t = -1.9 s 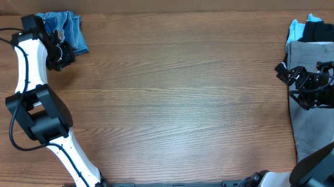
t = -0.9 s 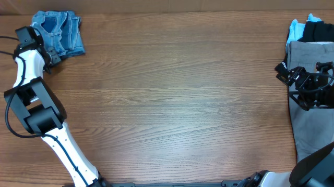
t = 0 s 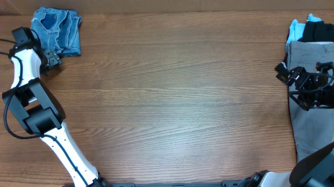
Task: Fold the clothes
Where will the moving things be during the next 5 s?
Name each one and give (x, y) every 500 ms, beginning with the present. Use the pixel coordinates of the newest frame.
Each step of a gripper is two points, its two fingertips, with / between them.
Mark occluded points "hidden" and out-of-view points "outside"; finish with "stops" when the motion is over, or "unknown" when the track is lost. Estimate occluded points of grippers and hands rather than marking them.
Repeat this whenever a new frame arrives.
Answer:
robot's left gripper: (40, 71)/(58, 62) (24, 41)/(47, 28) (29, 31)/(52, 18) stops
robot's right gripper: (277, 76)/(289, 93) (277, 75)/(286, 90) (271, 95)/(288, 103) (262, 116)/(290, 120) (258, 117)/(287, 118) (237, 102)/(265, 90) (227, 107)/(252, 97) (237, 104)/(264, 99) (237, 105)/(264, 100) (237, 106)/(263, 105) (237, 106)/(263, 105)

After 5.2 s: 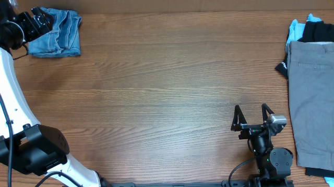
robot's left gripper: (29, 31)/(52, 18) (31, 31)/(55, 19) (64, 70)/(95, 65) (71, 100)/(102, 96) (79, 108)/(108, 105) (82, 111)/(111, 109) (85, 110)/(114, 110) stops

